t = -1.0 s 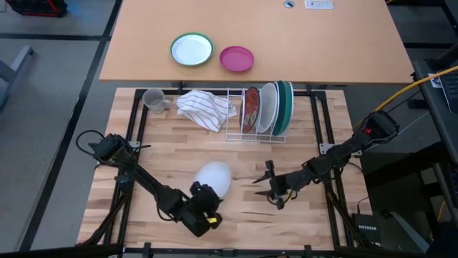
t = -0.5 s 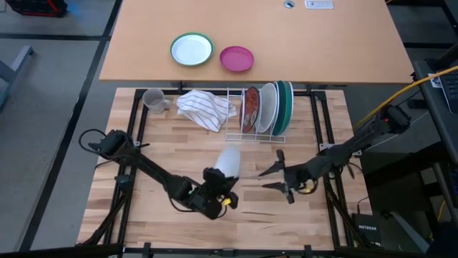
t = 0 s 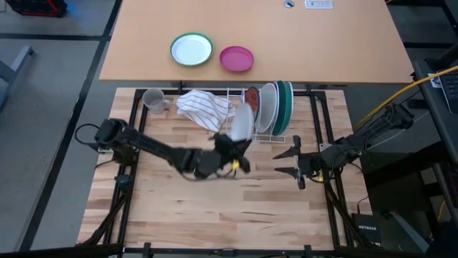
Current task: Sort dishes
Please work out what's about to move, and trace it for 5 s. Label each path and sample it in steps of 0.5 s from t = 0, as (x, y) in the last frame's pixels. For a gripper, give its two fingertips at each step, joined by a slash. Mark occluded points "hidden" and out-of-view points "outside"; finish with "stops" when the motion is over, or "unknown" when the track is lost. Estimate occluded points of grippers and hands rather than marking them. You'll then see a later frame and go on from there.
small white plate: (242, 123) (243, 90) (238, 105) (238, 110) stops
robot's left gripper: (251, 140)/(251, 140) (252, 102)/(252, 102) (248, 114)/(248, 114) (242, 118)/(244, 119) (238, 122)/(241, 125) (220, 126)/(223, 131) (187, 132)/(189, 137) (181, 136)/(183, 140) (174, 131)/(176, 135) (171, 128)/(173, 133) (171, 128)/(173, 133)
robot's right gripper: (274, 169)/(273, 159) (275, 170)/(274, 161) (275, 170)/(274, 162) (275, 171)/(274, 162) (275, 171)/(274, 162) (279, 167)/(278, 157) (291, 147)/(292, 138) (287, 146)/(290, 137) (291, 138)/(294, 130) (288, 150)/(289, 142) (288, 161)/(288, 152)

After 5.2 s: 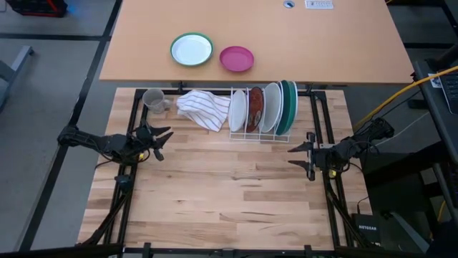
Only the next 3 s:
robot's right gripper: (288, 161)/(288, 152) (290, 168)/(289, 159) (290, 173)/(289, 164) stops

